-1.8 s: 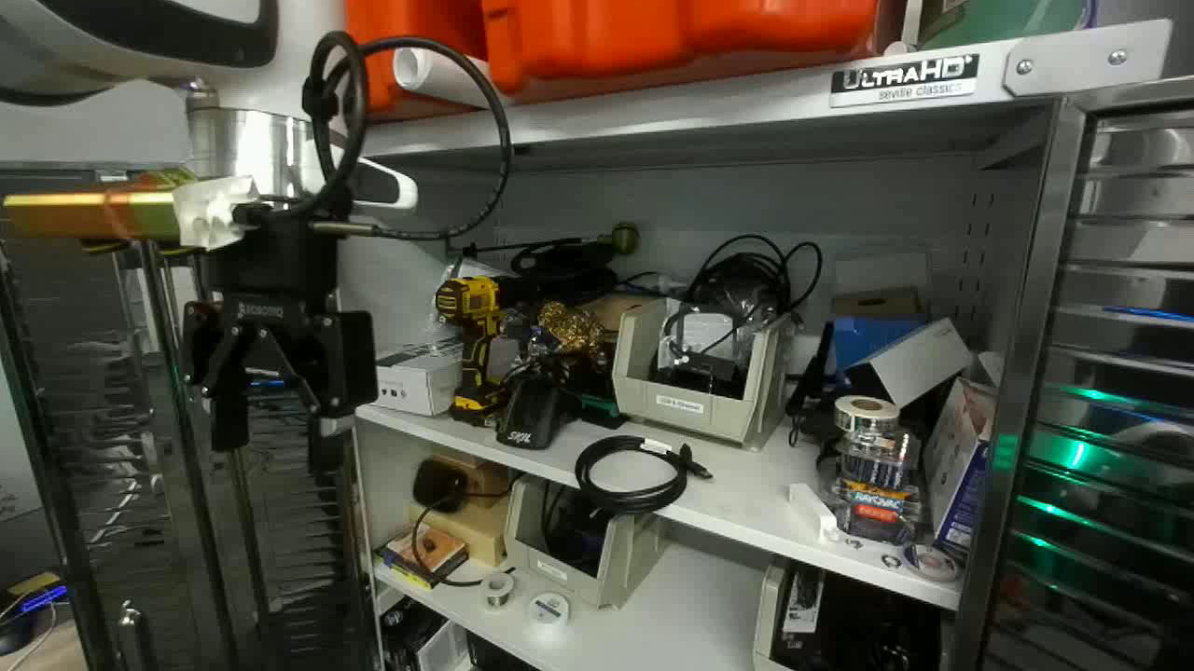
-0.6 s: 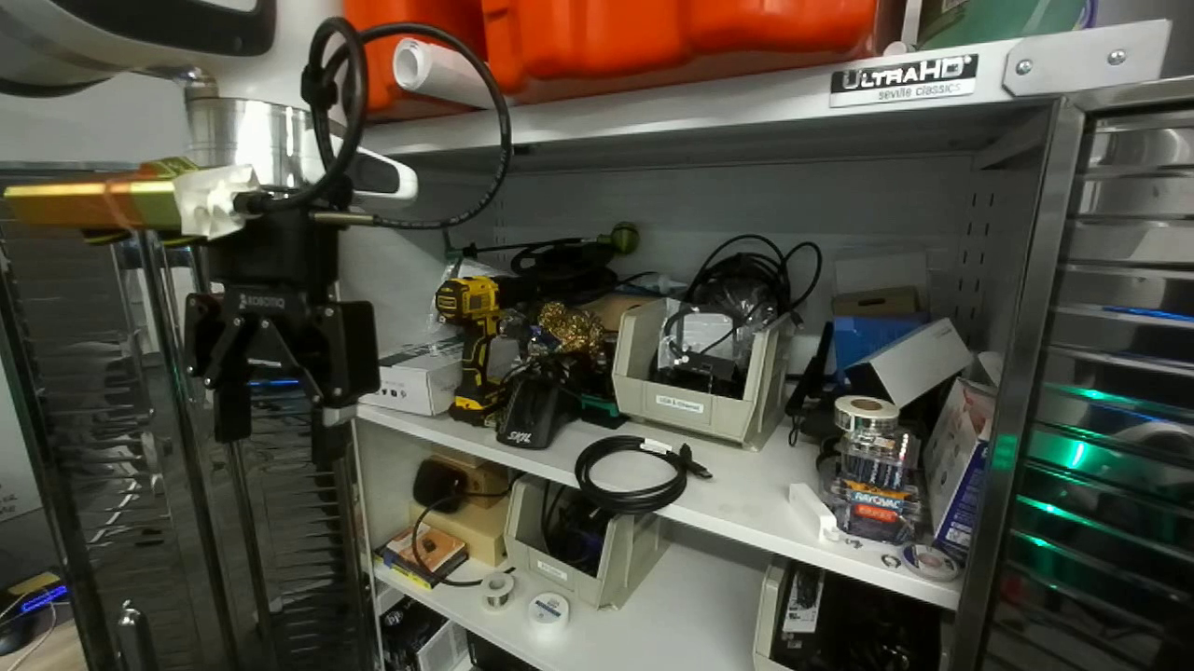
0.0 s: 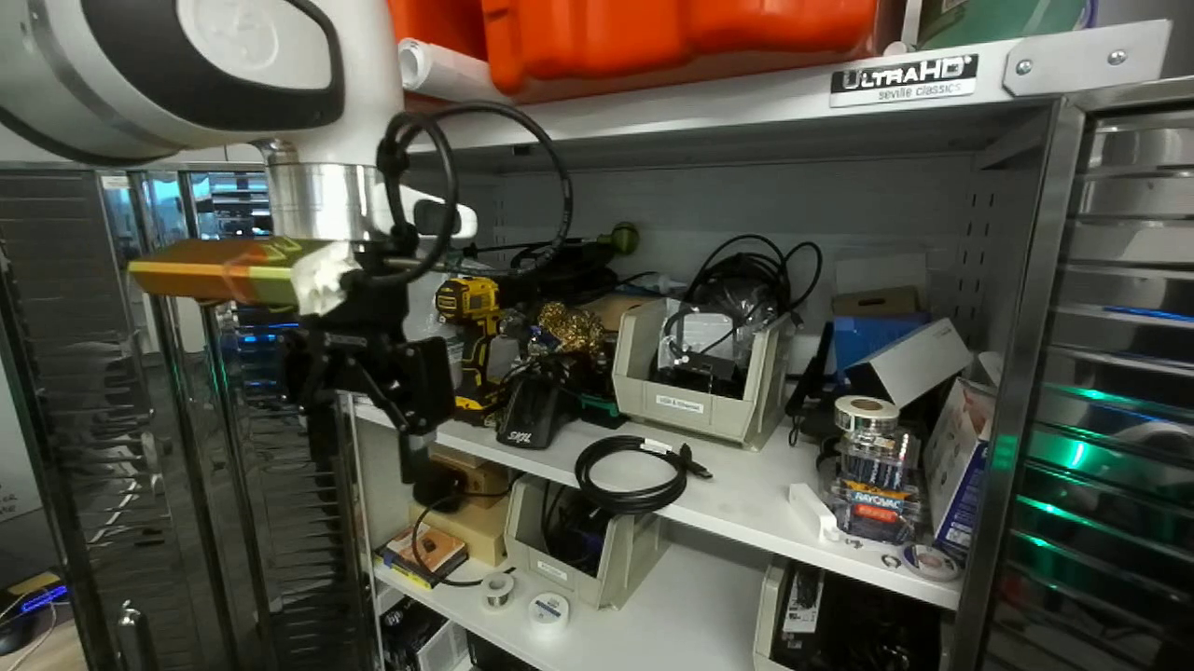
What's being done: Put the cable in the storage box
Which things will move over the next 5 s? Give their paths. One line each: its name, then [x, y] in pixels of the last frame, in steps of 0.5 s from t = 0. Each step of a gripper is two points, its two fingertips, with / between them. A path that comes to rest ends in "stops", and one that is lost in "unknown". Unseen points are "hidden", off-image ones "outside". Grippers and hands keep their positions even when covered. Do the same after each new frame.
coiled black cable: [636, 473] [636, 473] [636, 473] [636, 473] [636, 473] [636, 473] [636, 473] [617, 477] [597, 480] [594, 452] [627, 409]
gripper: [419, 477]/[334, 459] [531, 521]/[450, 499] [601, 534]/[530, 501] [640, 532]/[585, 488] [654, 500]/[609, 457] [657, 521]/[616, 476] [655, 540]/[616, 496] [629, 519]/[613, 501] [623, 513]/[620, 509] [640, 480]/[636, 477] [677, 428]/[673, 425]

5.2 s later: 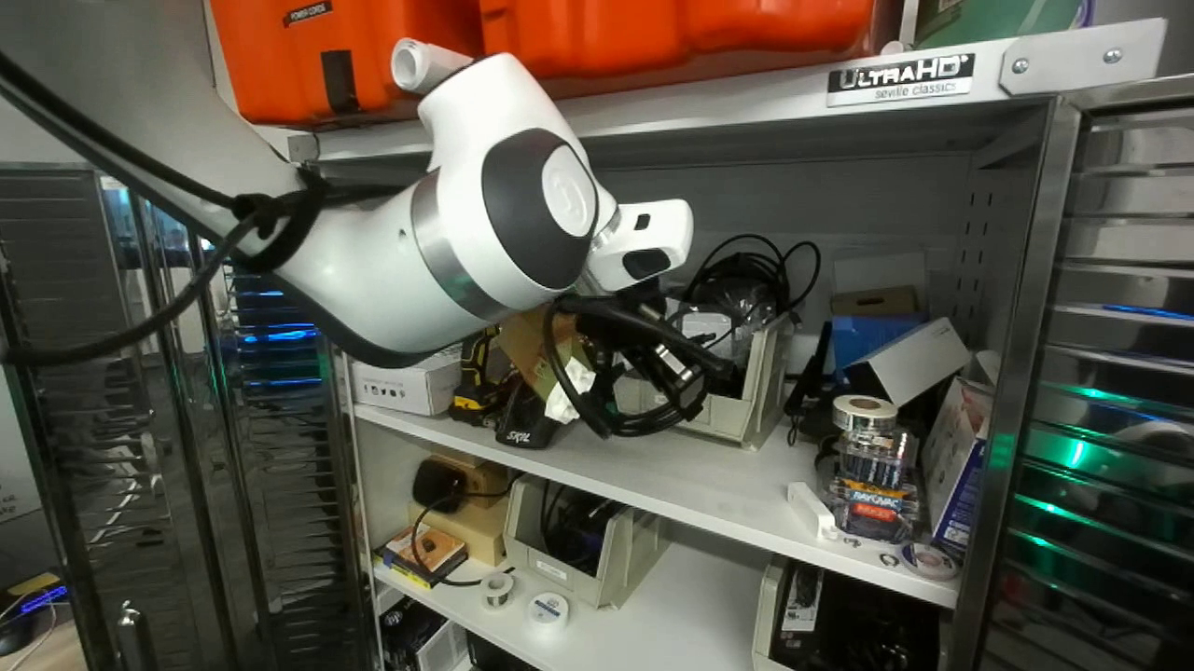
coiled black cable: [645, 393] [685, 369] [683, 343] [682, 333] [692, 319] [695, 328] [697, 338] [700, 347] stops
gripper: [693, 414]/[689, 411] [734, 394]/[730, 390] [720, 357]/[717, 354] [722, 349]/[719, 346] [724, 338]/[721, 335] [728, 338]/[711, 324] [725, 337]/[689, 309] [694, 359]/[658, 329] [653, 423]/[609, 391] [530, 564]/[487, 514] [496, 545]/[447, 482]

